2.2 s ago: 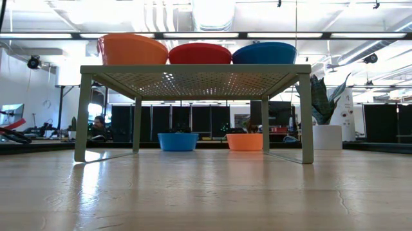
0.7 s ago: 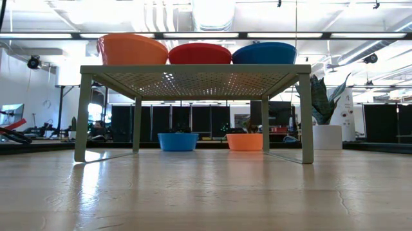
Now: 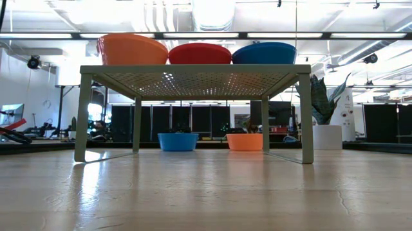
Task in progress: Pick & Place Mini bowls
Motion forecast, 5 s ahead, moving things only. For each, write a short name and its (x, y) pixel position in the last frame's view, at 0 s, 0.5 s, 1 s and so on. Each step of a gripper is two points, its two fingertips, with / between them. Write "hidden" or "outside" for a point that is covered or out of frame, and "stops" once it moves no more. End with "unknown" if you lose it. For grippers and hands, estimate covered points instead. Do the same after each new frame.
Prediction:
red mini bowl: hidden hidden hidden hidden hidden hidden hidden hidden (210, 39) (205, 48) (202, 52)
right gripper: outside outside outside outside outside outside outside outside (228, 45)/(233, 48) (222, 42)/(227, 47) (214, 31)/(219, 40)

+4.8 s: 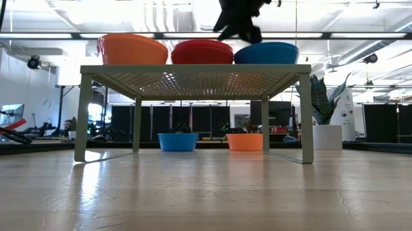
orange mini bowl: (245, 142) (245, 142) (245, 142) (245, 142) (245, 142) (245, 142) (245, 142) (246, 142) (245, 136) (240, 112) hidden
left gripper: outside (162, 8)/(166, 1) (161, 34)/(165, 28) (159, 42)/(164, 37) (160, 42)/(165, 37) (160, 42)/(165, 37) (160, 42)/(165, 37) (160, 42)/(165, 37) (160, 42)/(165, 37) (160, 42)/(165, 37) (168, 35)/(172, 30)
right gripper: (214, 31)/(219, 40) outside outside (257, 45)/(261, 46) (259, 81)/(266, 82) (250, 117)/(261, 118) (249, 134)/(261, 135) (251, 138)/(261, 139) (253, 132)/(257, 133) (246, 98)/(250, 99) (236, 58)/(239, 59)

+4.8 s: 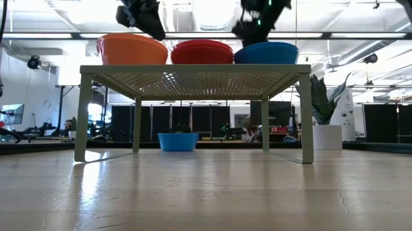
orange mini bowl: hidden (219, 41) (215, 40) (211, 39) (211, 39) (209, 40) (206, 40) (191, 35) (173, 28) (143, 13) (133, 24)
left gripper: (161, 42)/(165, 37) (179, 25)/(183, 21) (184, 25)/(188, 22) (189, 26)/(194, 24) (192, 34)/(198, 32) (191, 37)/(196, 36) (190, 38)/(193, 38) (176, 32)/(180, 32) (160, 25)/(164, 24) (134, 8)/(138, 7) (126, 21)/(130, 21)
right gripper: (241, 68)/(245, 69) (227, 43)/(230, 44) (223, 42)/(226, 43) (220, 40)/(223, 42) (220, 40)/(223, 42) (218, 40)/(221, 42) (217, 40)/(220, 41) outside outside outside outside

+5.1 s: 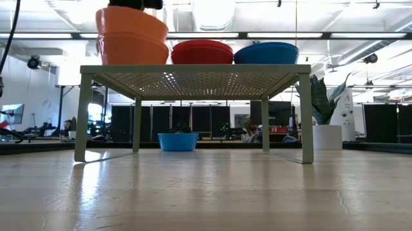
orange mini bowl: (132, 28) (131, 36) (136, 40) (138, 42) (138, 42) (135, 45) stops
left gripper: (125, 26)/(129, 25) (126, 34)/(130, 33) (129, 37)/(133, 37) (131, 39)/(135, 39) (130, 39)/(135, 39) (127, 39)/(141, 39) (136, 43)/(152, 41) (133, 53)/(148, 51) (139, 85)/(149, 84) (144, 113)/(151, 112) (152, 124)/(157, 124)

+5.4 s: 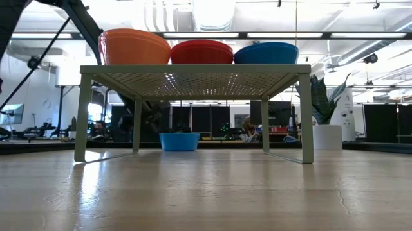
blue mini bowl: (180, 142) (197, 142) (200, 142) (200, 142) (200, 142) (200, 142) (200, 142) (202, 142) (205, 129) hidden (257, 30)
left gripper: (158, 133)/(161, 133) (174, 141)/(177, 141) (170, 105)/(174, 103) (135, 55)/(138, 53) (132, 51)/(136, 50) stops
right gripper: outside outside (227, 6)/(230, 7) (220, 49)/(225, 50) (215, 95)/(220, 96) (211, 125)/(218, 127) (211, 133)/(221, 134) (212, 136)/(220, 137) (214, 123)/(218, 124) (223, 76)/(227, 76) (259, 30)/(263, 30)

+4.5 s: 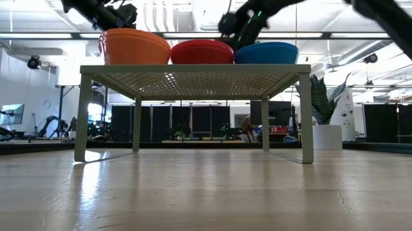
blue mini bowl: hidden (257, 30) (263, 17) (264, 27) (266, 37) (266, 43) (266, 49) stops
right gripper: (223, 76)/(227, 76) (259, 30)/(263, 30) (261, 16)/(265, 17) (261, 26)/(265, 27) (261, 36)/(265, 37) (259, 40)/(263, 41) (256, 44)/(260, 44) (255, 44)/(259, 44) (258, 42)/(263, 42) (262, 39)/(266, 39) (270, 44)/(274, 44)

